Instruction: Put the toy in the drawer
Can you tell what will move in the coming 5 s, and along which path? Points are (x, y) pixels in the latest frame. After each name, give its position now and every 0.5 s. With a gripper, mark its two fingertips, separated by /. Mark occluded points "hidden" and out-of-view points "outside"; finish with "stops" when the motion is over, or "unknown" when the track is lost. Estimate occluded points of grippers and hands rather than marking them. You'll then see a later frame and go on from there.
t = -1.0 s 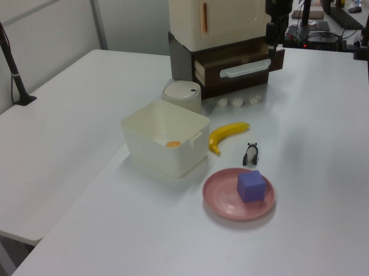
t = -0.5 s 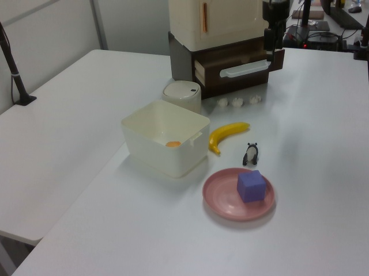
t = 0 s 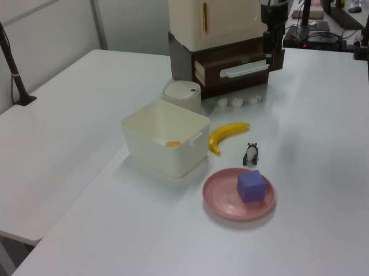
black and white panda toy: (251, 154) (251, 154) (251, 154) (251, 154) (251, 154) (249, 154) (240, 121) (242, 63) (243, 46) (241, 56) (235, 59)
gripper: (277, 51)/(270, 63) (275, 57)/(268, 69) (268, 73)/(262, 85) (266, 100)/(258, 112) (267, 132)/(248, 142) (256, 159)/(243, 164) (244, 138)/(233, 142) (244, 59)/(234, 61) (245, 50)/(236, 52) (244, 60)/(234, 62) (250, 55)/(234, 61)

